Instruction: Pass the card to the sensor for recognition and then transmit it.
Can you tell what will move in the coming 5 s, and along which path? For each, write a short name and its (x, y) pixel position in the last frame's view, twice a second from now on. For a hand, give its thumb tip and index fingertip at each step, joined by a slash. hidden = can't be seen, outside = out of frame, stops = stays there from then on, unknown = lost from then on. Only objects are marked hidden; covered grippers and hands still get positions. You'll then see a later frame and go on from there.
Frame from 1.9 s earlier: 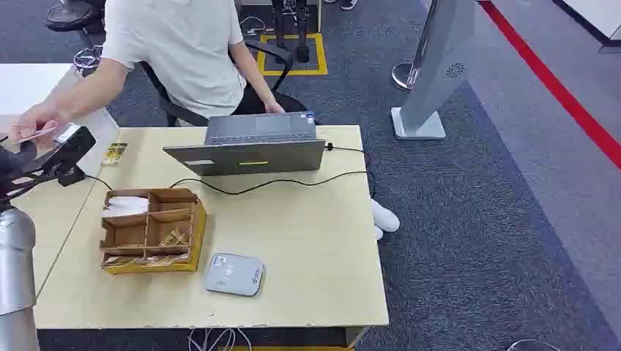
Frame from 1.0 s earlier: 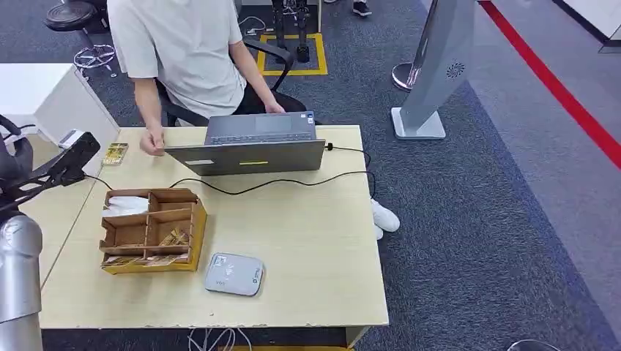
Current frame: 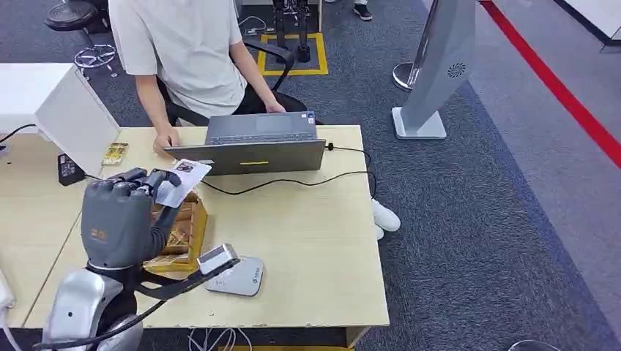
white ID card: (181, 181) (233, 242) (232, 271) (235, 278) (236, 280) (205, 228) (162, 194) (100, 155) (25, 137) (121, 143) (164, 156)
robot hand: (175, 198)/(178, 181) (228, 255)/(233, 239) (230, 280)/(234, 267) (227, 291)/(232, 279) (227, 294)/(232, 282) (198, 247)/(202, 231) (157, 216)/(158, 198) (100, 174)/(96, 154) (26, 151)/(20, 132) (42, 153)/(1, 116) (49, 156)/(0, 91)
human hand on the left: (175, 144)/(170, 155) (176, 144)/(171, 155) (177, 144)/(171, 155) (177, 144)/(171, 155) (177, 144)/(171, 155) (174, 144)/(169, 157) (157, 141)/(154, 151) (98, 119)/(93, 134) (22, 125)/(34, 138) (124, 141)/(118, 146) (158, 146)/(156, 153)

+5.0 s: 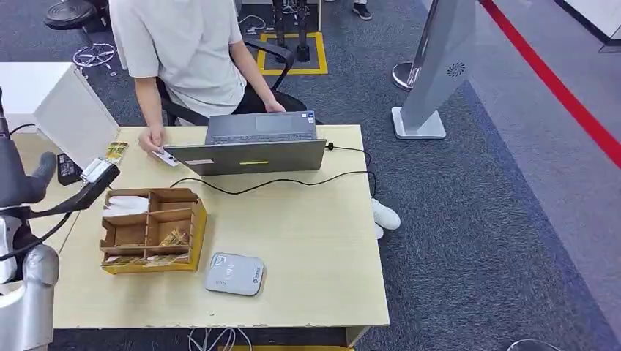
robot hand: (49, 156)/(0, 91) (100, 207)/(71, 142) (151, 257)/(142, 193) (174, 282)/(175, 219) (177, 287)/(179, 225) (177, 289)/(177, 227) (173, 290)/(166, 230) (165, 286)/(153, 227) (161, 281)/(146, 224) stops

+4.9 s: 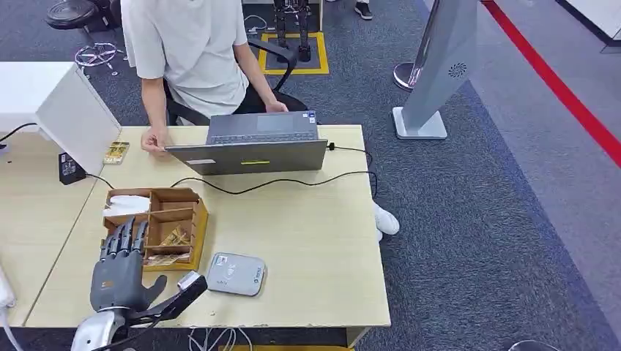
white ID card: (170, 150) (169, 148) (166, 148) (166, 148) (166, 151) (167, 157) (168, 163) stops
gold printed card: (165, 259) (165, 259) (165, 259) (166, 260) (167, 253) (144, 202) (116, 140) (128, 132) (147, 150) (141, 149) (134, 149)
robot hand: (163, 277)/(146, 221) (163, 278)/(146, 223) (161, 273)/(153, 241) (158, 267)/(157, 254) (152, 260)/(153, 250) (129, 210)/(130, 199) (103, 149)/(103, 138) (109, 132)/(95, 96) (115, 163)/(75, 102) (101, 196)/(42, 137) outside
human hand on the left: (161, 144)/(160, 150) (160, 143)/(159, 149) (158, 143)/(154, 149) (157, 144)/(152, 148) (156, 146)/(148, 150) (133, 125)/(132, 142) (103, 99)/(113, 131) (120, 115)/(122, 138) (148, 144)/(140, 152) (143, 146)/(136, 155) (135, 148)/(125, 158)

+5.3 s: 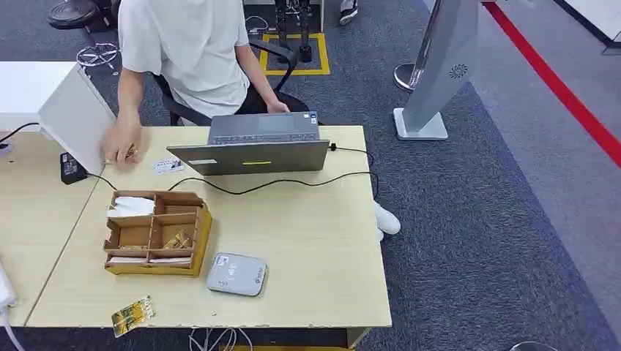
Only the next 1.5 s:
human hand on the left: (132, 155)/(121, 163) (120, 153)/(110, 162) (120, 153)/(110, 163) (114, 150)/(105, 159)

